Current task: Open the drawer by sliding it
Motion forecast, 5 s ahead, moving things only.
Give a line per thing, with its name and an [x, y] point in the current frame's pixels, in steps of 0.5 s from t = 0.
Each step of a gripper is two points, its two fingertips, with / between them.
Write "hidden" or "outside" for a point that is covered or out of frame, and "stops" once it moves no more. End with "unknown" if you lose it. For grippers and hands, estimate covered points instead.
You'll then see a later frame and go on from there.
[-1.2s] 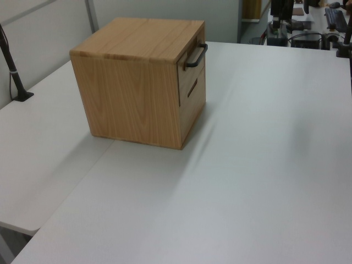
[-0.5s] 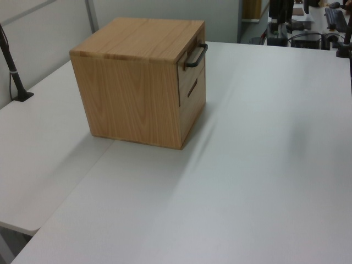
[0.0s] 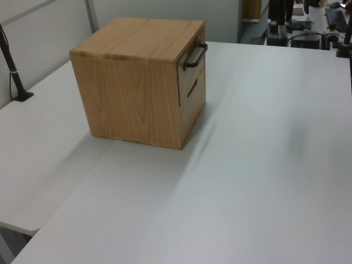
wooden drawer with black handle: [155, 65] [155, 65] [155, 65] [155, 65] [155, 65] [155, 65] [155, 65] [156, 65] [173, 66] [197, 68] [212, 69]
gripper: [281, 25]/[275, 33] [271, 31]/[264, 39] [259, 37]/[244, 39] [243, 33]/[220, 25] [220, 46]/[199, 36] [208, 57]/[194, 51] [203, 59]/[198, 57] [203, 59]/[199, 57] [220, 60]/[216, 58] [247, 62]/[242, 61] [266, 63]/[261, 62]

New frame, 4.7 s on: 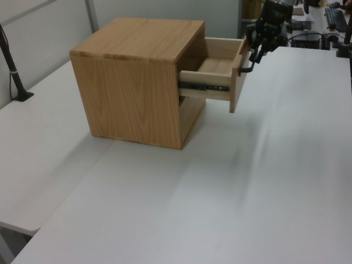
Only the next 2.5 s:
wooden drawer with black handle: [206, 69] [215, 69] [220, 70] stops
gripper: [256, 63]/[251, 62] [267, 64]/[263, 63] [290, 62]/[267, 61] [294, 38]/[282, 42] [289, 22]/[285, 33] [280, 21]/[275, 32]

